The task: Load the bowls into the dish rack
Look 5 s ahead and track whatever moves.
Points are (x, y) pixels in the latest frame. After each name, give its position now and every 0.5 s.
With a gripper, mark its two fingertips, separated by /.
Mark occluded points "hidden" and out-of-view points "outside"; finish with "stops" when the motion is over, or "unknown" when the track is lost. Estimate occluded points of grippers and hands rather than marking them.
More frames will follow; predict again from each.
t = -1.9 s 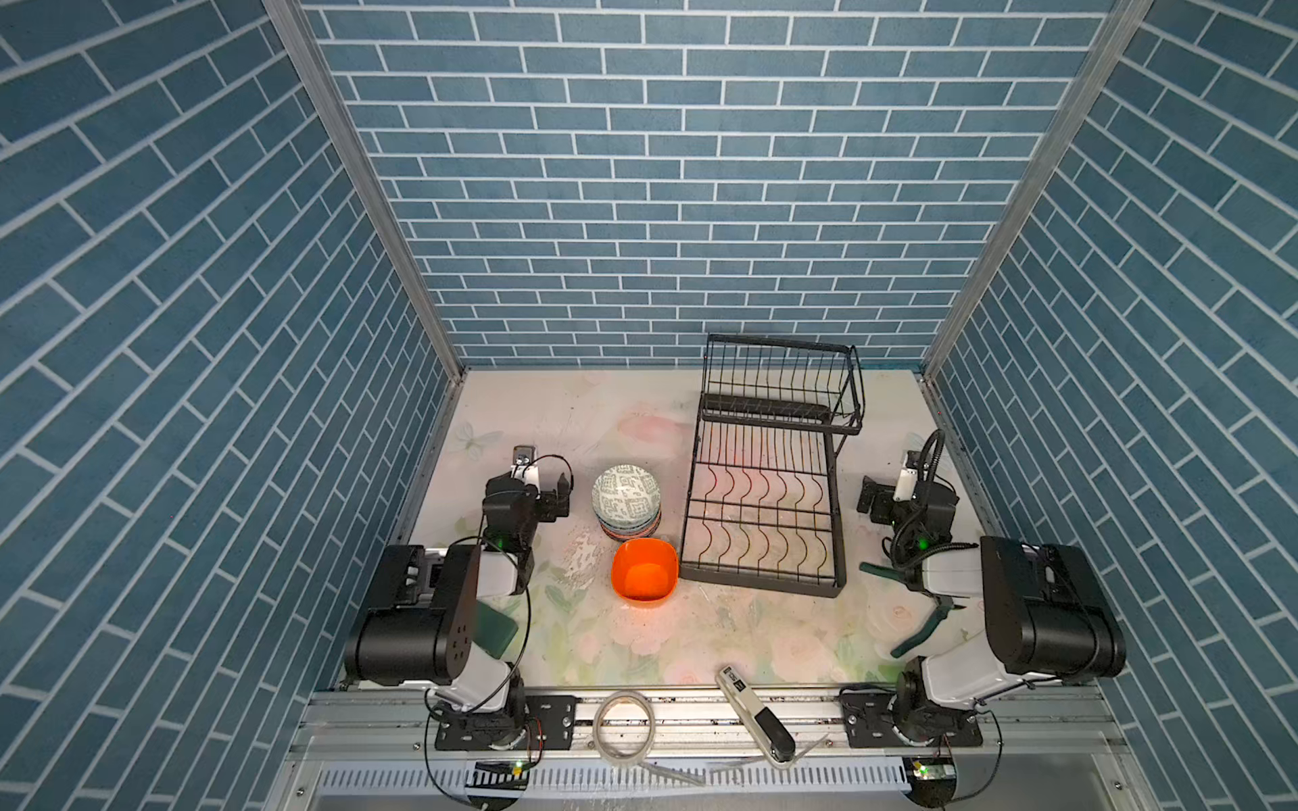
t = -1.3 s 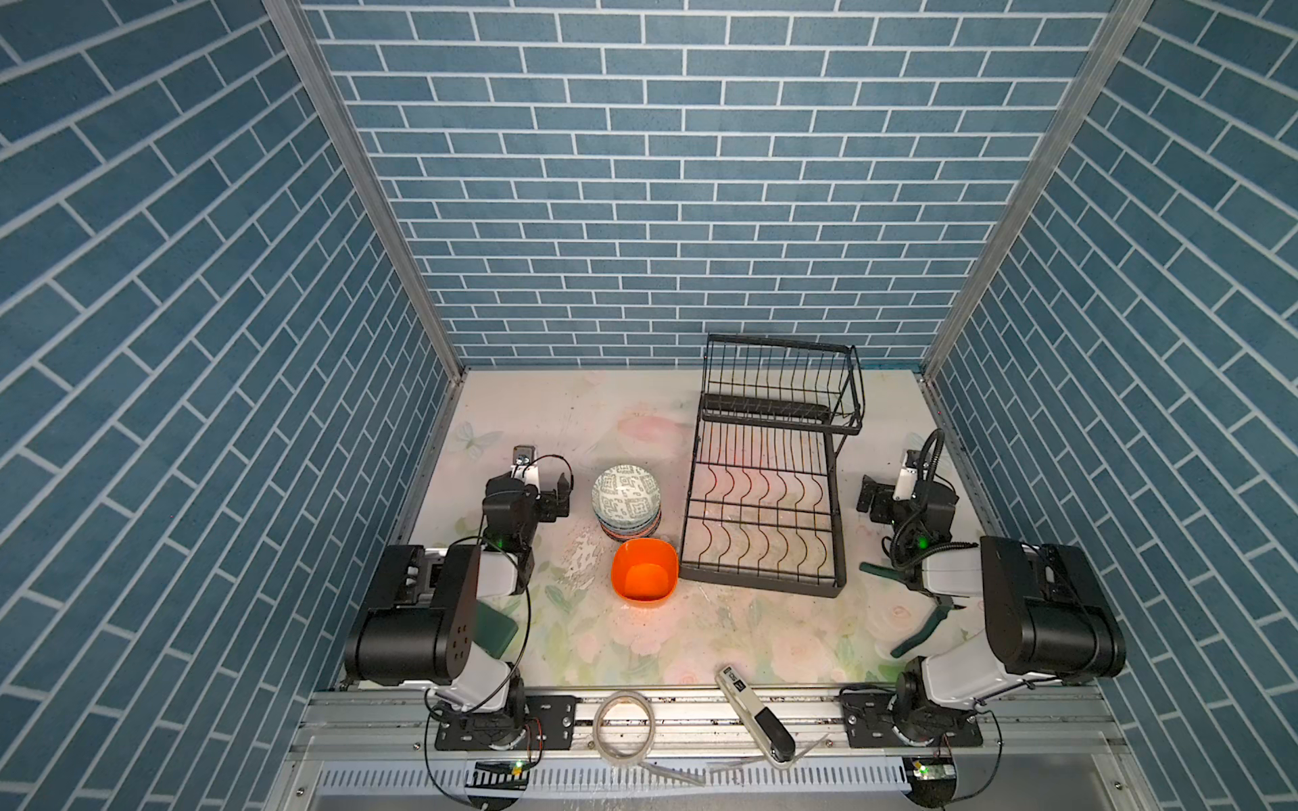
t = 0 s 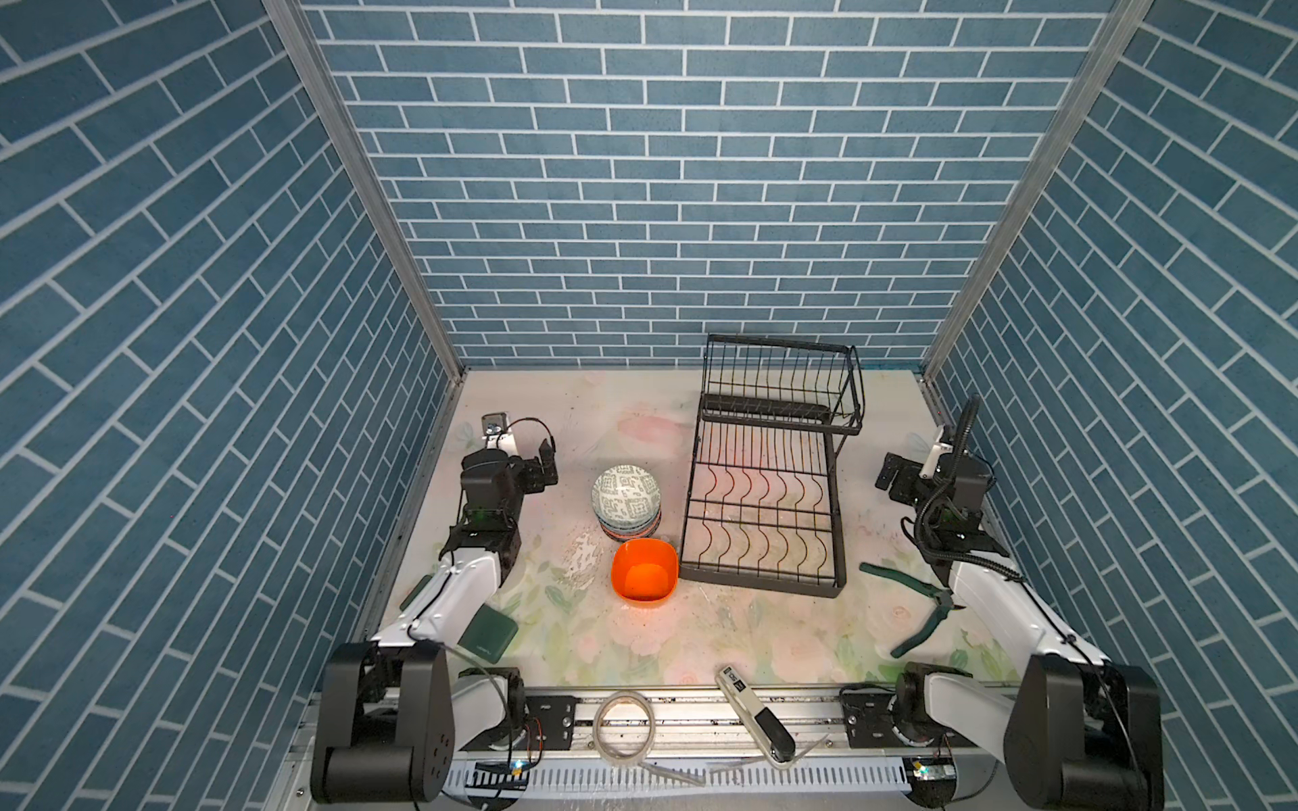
orange plastic bowl: (645, 570) (645, 570) (645, 570) (645, 570) (645, 570) (643, 574) (644, 581) (650, 588) (672, 582) (713, 559) (745, 526)
robot's left gripper: (492, 447)/(545, 442) (511, 488)/(562, 472) (523, 551)/(578, 534) (562, 582)/(617, 574) (598, 575)/(632, 571) (603, 585)/(620, 583) (605, 584)/(607, 583) (609, 586)/(611, 586) (639, 574)/(641, 575) (686, 550)/(688, 550) (722, 517)/(724, 517)
robot's right gripper: (888, 455)/(939, 472) (868, 476)/(920, 495) (835, 505)/(887, 520) (817, 513)/(867, 526) (814, 514)/(863, 527) (809, 517)/(857, 529) (805, 515)/(854, 527) (801, 516)/(849, 527) (779, 507)/(821, 517) (776, 504)/(812, 512) (777, 516)/(807, 520)

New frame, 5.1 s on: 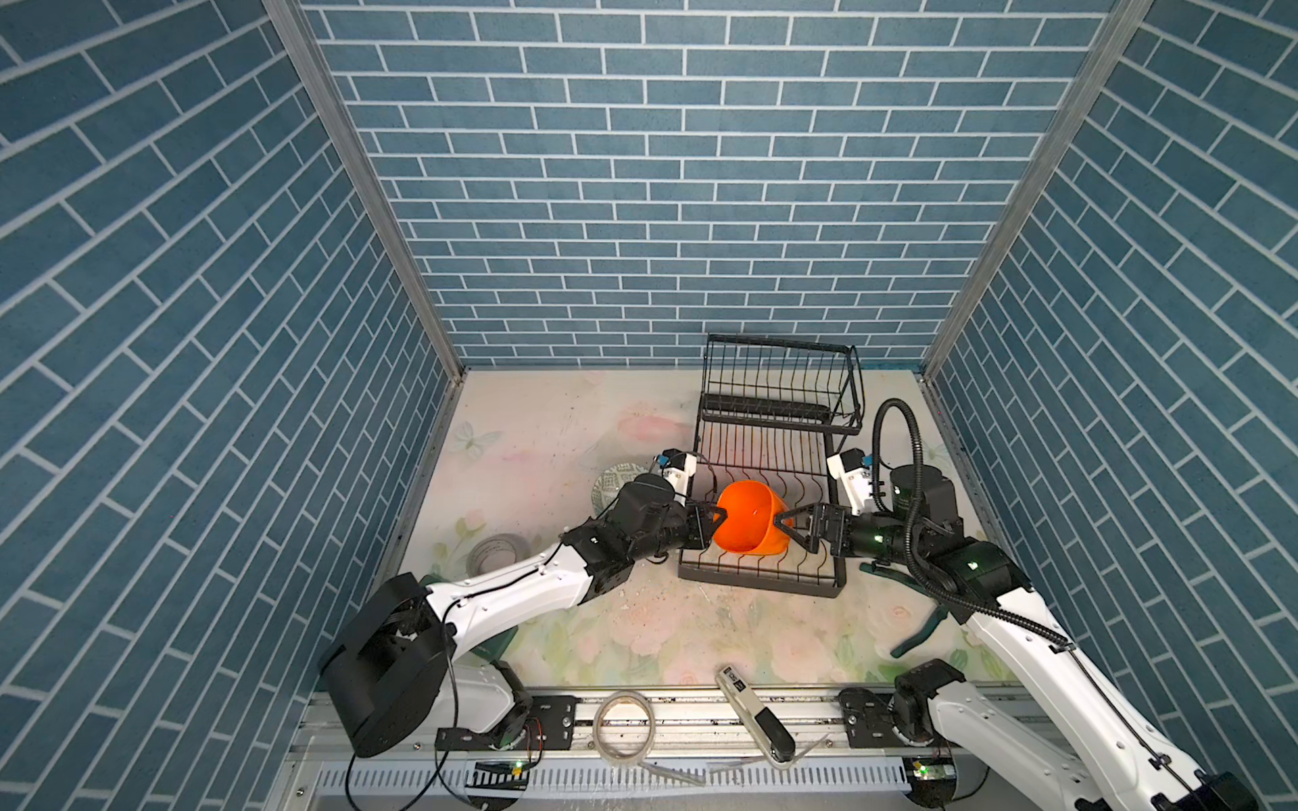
orange plastic bowl: (750, 519) (760, 511) (762, 507) (760, 505) (764, 506) (779, 513) (786, 506) (784, 481) (790, 463) (793, 453) (794, 445)
robot's left gripper: (725, 513)/(726, 513) (734, 507)/(735, 507) (736, 502)/(737, 502) (736, 500)/(741, 500) (733, 499)/(749, 499) (714, 493)/(753, 497) (656, 474)/(703, 485) (593, 495)/(646, 501) (577, 498)/(632, 503) stops
robot's right gripper: (775, 519)/(804, 523) (769, 515)/(794, 521) (768, 510)/(789, 518) (768, 510)/(790, 518) (771, 510)/(794, 518) (783, 520)/(814, 526) (777, 512)/(815, 509) (768, 496)/(806, 479) (776, 476)/(807, 451) (775, 474)/(801, 448) (782, 467)/(806, 442)

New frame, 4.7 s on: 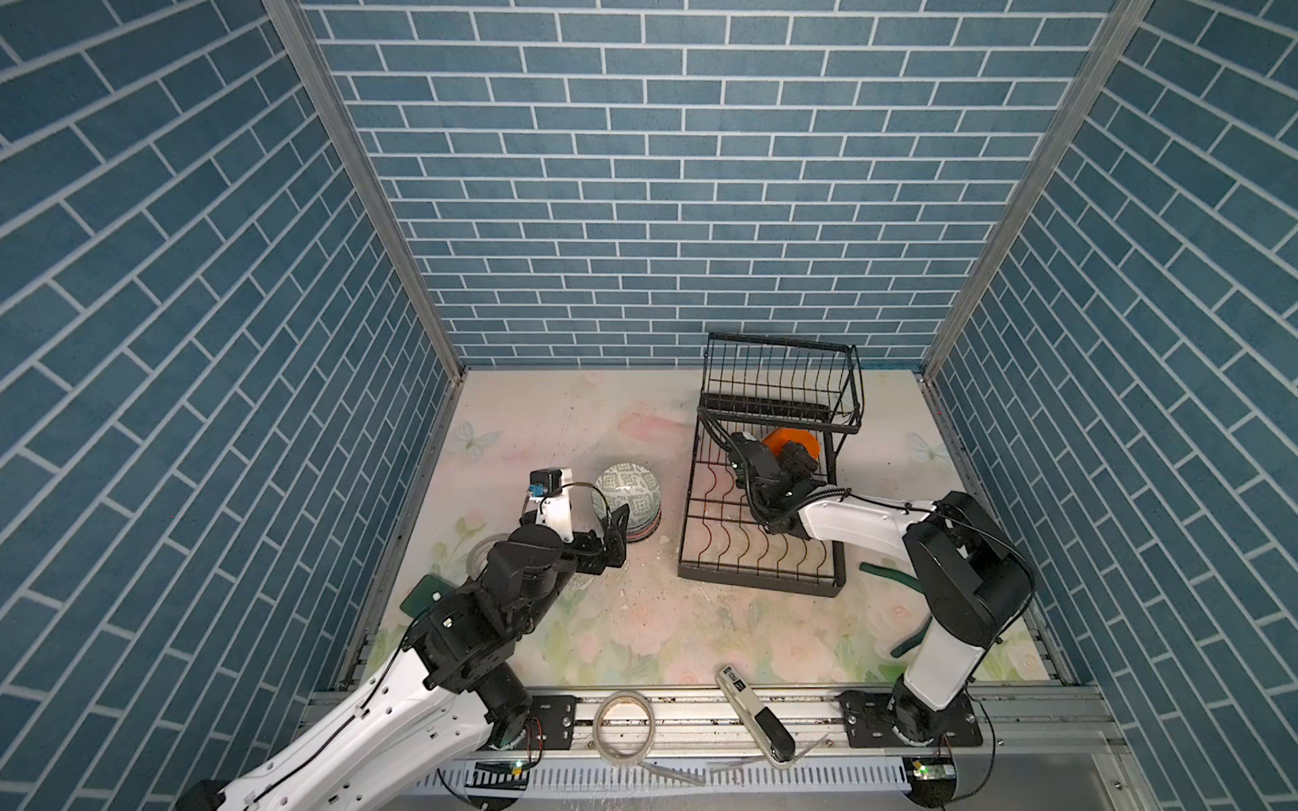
robot's left gripper: (573, 504)/(628, 509) (573, 504)/(628, 509) (576, 507)/(630, 512) (573, 510)/(627, 514) (569, 511)/(624, 514) (567, 513)/(622, 515) (553, 518)/(610, 514) (526, 518)/(585, 505) (540, 510)/(597, 498) (559, 502)/(598, 495) (578, 493)/(604, 491)
robot's right gripper: (776, 472)/(801, 447) (784, 463)/(805, 439) (787, 456)/(806, 432) (797, 456)/(816, 427) (803, 471)/(825, 440) (802, 487)/(828, 456) (772, 501)/(802, 472) (739, 507)/(776, 486) (735, 504)/(772, 490) (740, 516)/(777, 503) (738, 518)/(774, 507)

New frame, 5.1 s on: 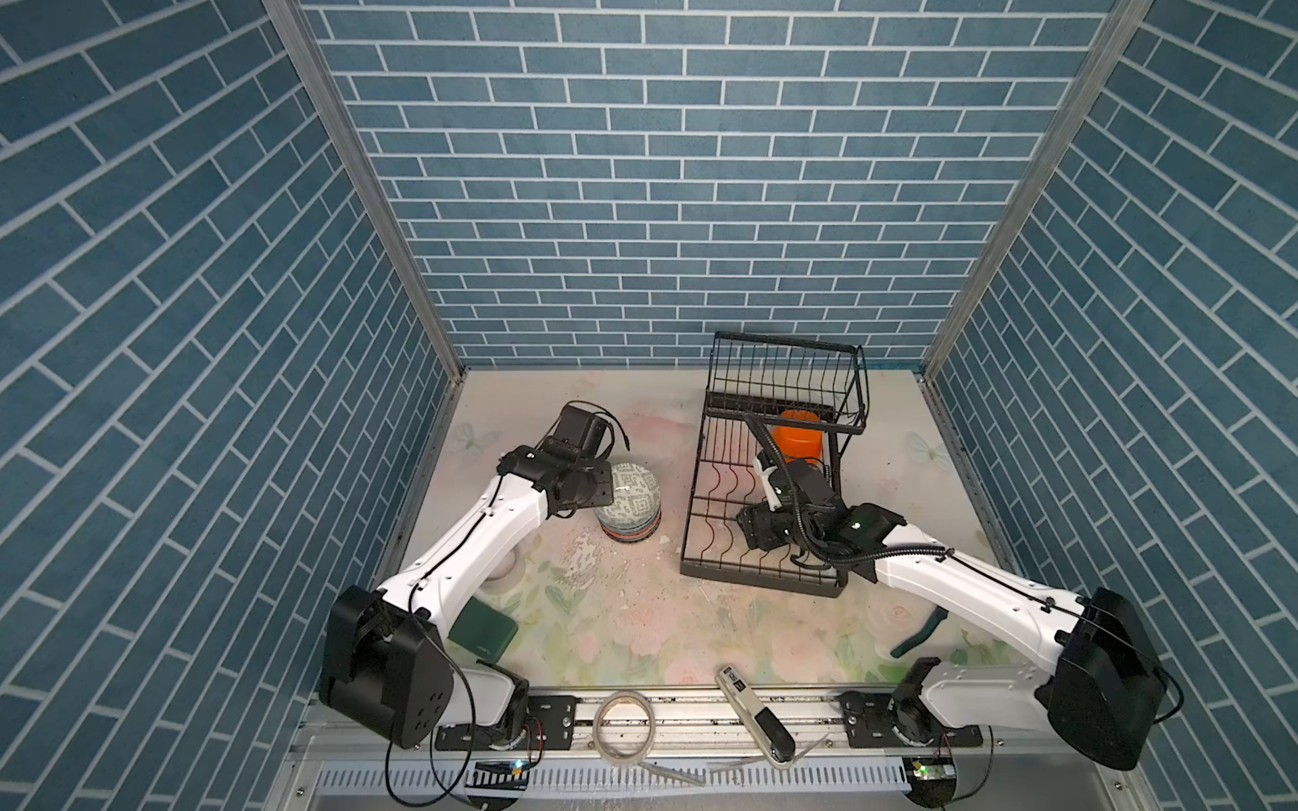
white and green patterned bowl: (627, 495) (627, 495) (628, 493) (630, 490) (635, 487) (647, 484) (664, 480) (673, 472) (677, 463) (681, 454) (683, 453)
robot's left gripper: (581, 491)/(606, 488) (594, 492)/(606, 492) (595, 488)/(602, 488) (599, 486)/(602, 486) (602, 482)/(605, 482) (613, 479)/(615, 478) (636, 482)/(638, 481) (648, 467)/(649, 467) (655, 458)/(656, 458) stops
robot's right gripper: (737, 519)/(773, 508) (732, 523)/(767, 512) (729, 527)/(764, 515) (728, 529)/(762, 517) (726, 529)/(760, 516) (711, 527)/(745, 515) (703, 506)/(738, 497) (689, 491)/(718, 487) (695, 465)/(718, 467) (687, 467)/(705, 470) (688, 464)/(702, 467)

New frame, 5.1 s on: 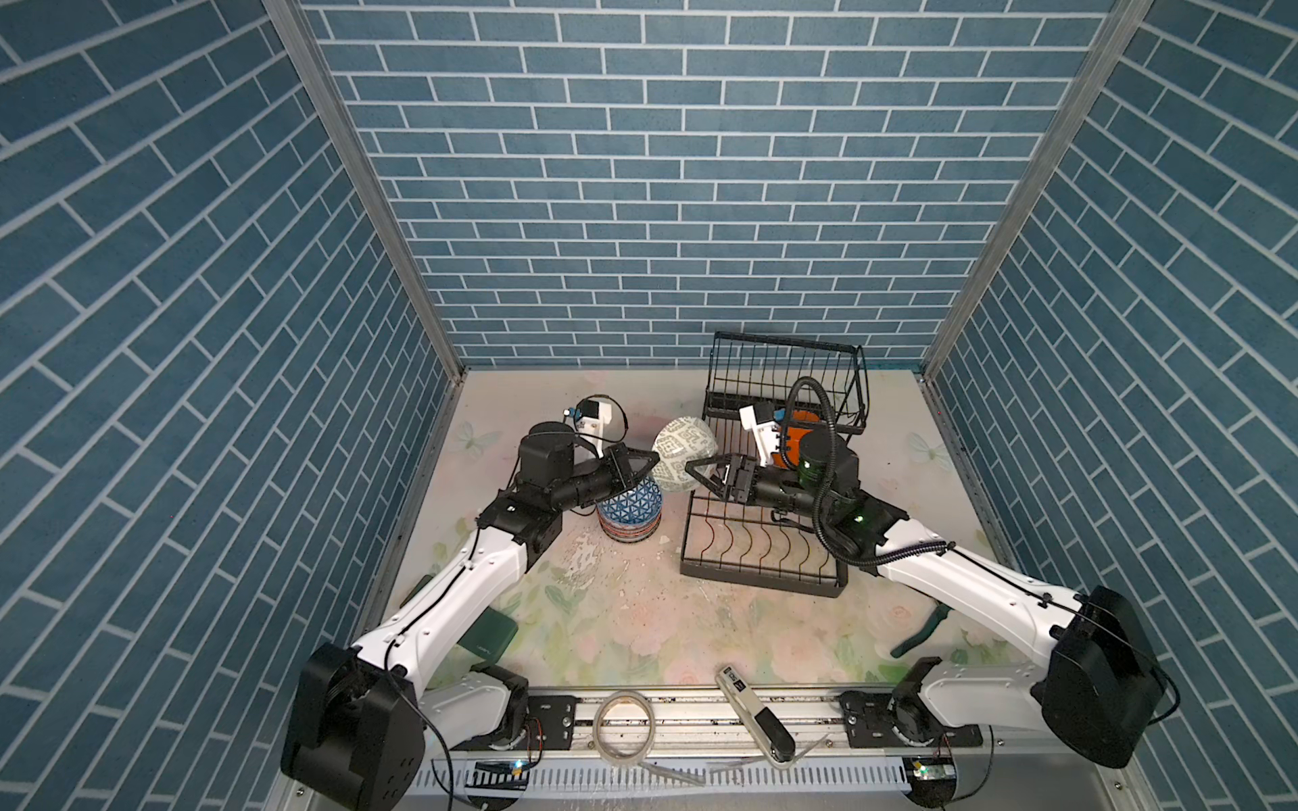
white and green patterned bowl: (684, 452) (685, 457) (708, 479) (736, 490) (748, 478) hidden (742, 454) (742, 445) (742, 439) stops
robot's left gripper: (656, 457)/(658, 456) (657, 460)/(660, 459) (650, 464)/(668, 455) (610, 477)/(650, 468) (569, 493)/(617, 484) (560, 499)/(609, 491) (556, 501)/(606, 493) (554, 506)/(604, 497) stops
robot's right gripper: (688, 466)/(702, 469) (688, 470)/(704, 473) (704, 491)/(727, 491) (727, 506)/(756, 496) (739, 506)/(767, 488) (741, 494)/(763, 469) (738, 474)/(755, 447) (742, 463)/(753, 436) (739, 450)/(747, 424) stops

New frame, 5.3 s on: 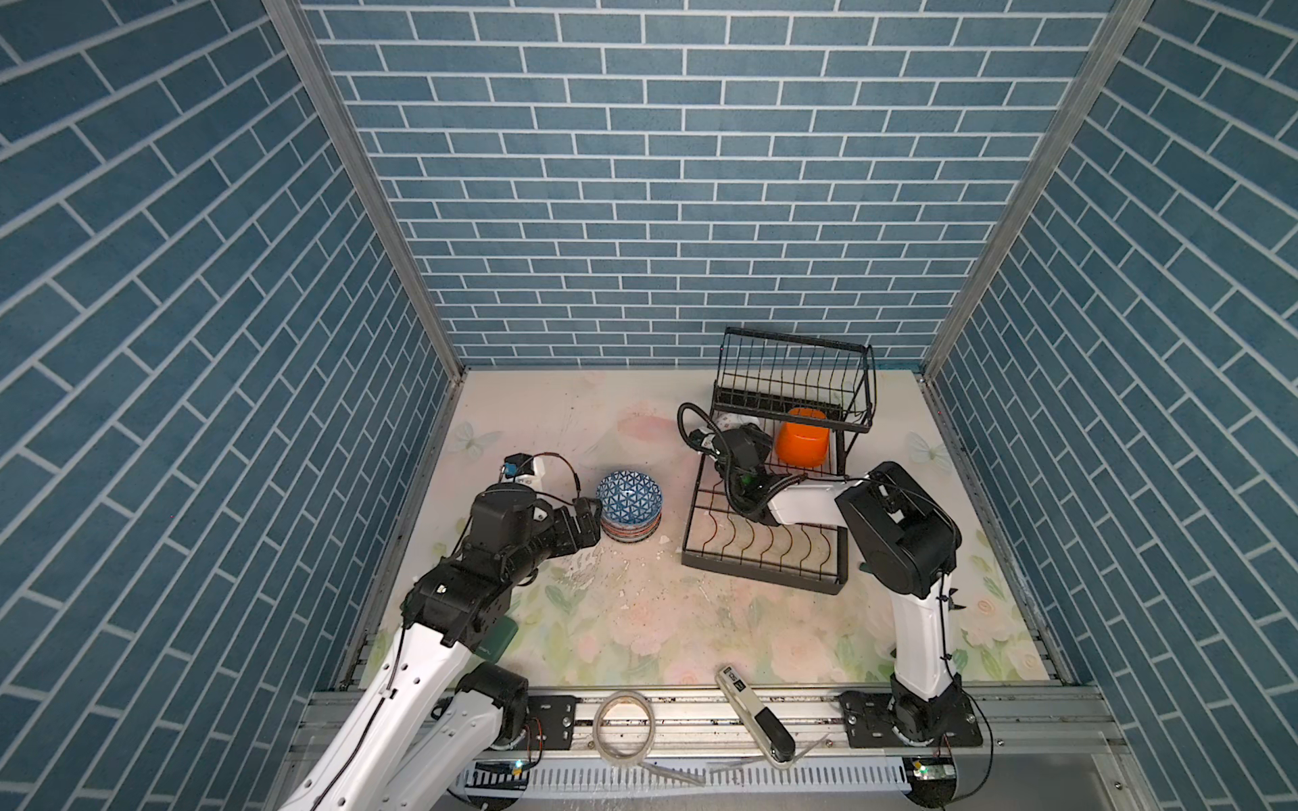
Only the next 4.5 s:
robot's right gripper: (741, 450)/(754, 425) (745, 457)/(761, 427) (751, 464)/(769, 431) (755, 469)/(774, 435) (759, 458)/(781, 427) (759, 455)/(781, 426) (757, 452)/(785, 425) (744, 489)/(777, 464) (743, 501)/(782, 482) (740, 506)/(779, 493)

